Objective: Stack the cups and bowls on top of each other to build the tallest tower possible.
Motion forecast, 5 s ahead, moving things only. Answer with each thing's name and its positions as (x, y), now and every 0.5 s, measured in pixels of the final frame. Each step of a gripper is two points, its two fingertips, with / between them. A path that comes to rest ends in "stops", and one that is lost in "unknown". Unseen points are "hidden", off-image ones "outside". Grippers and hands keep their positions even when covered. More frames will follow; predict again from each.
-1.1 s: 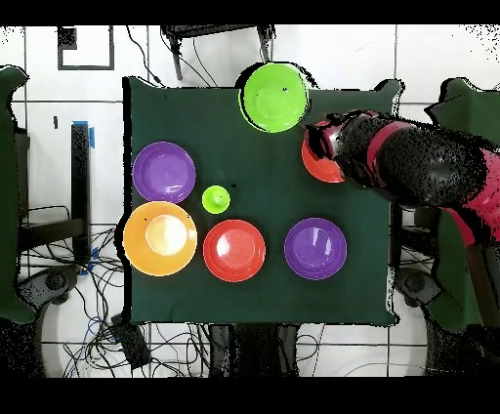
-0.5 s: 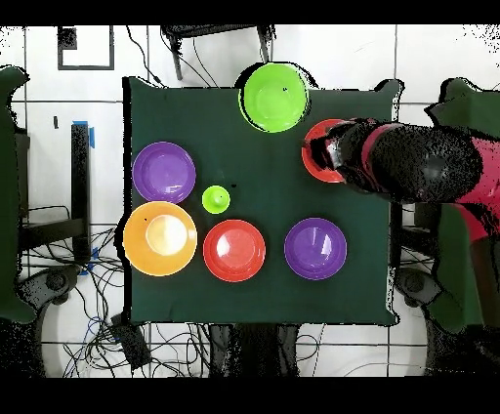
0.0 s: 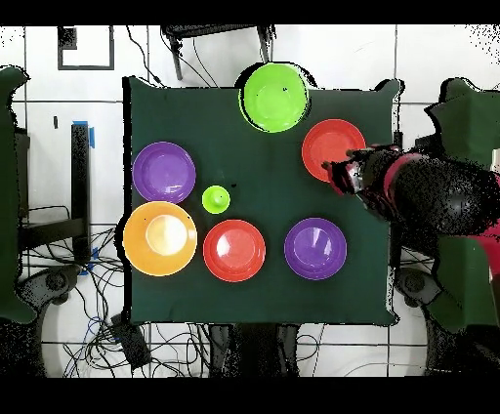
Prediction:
gripper: (337, 164)/(355, 155) (351, 194)/(368, 186) (354, 217)/(371, 210) (352, 234)/(369, 226) (350, 245)/(366, 237) (356, 263)/(372, 255) (362, 270)/(378, 263) (371, 280)/(386, 274) (378, 291)/(393, 285) (372, 289)/(387, 283) (365, 287)/(379, 281)

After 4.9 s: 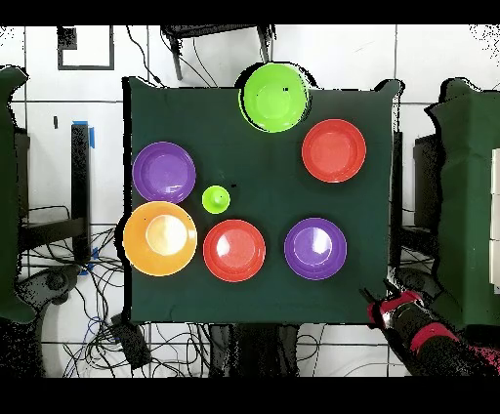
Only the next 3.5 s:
gripper: (368, 288)/(382, 282) (360, 286)/(374, 279) (348, 279)/(362, 272) (340, 268)/(354, 260) (339, 261)/(352, 253) (340, 258)/(353, 251) (338, 257)/(351, 249) (336, 255)/(348, 247)

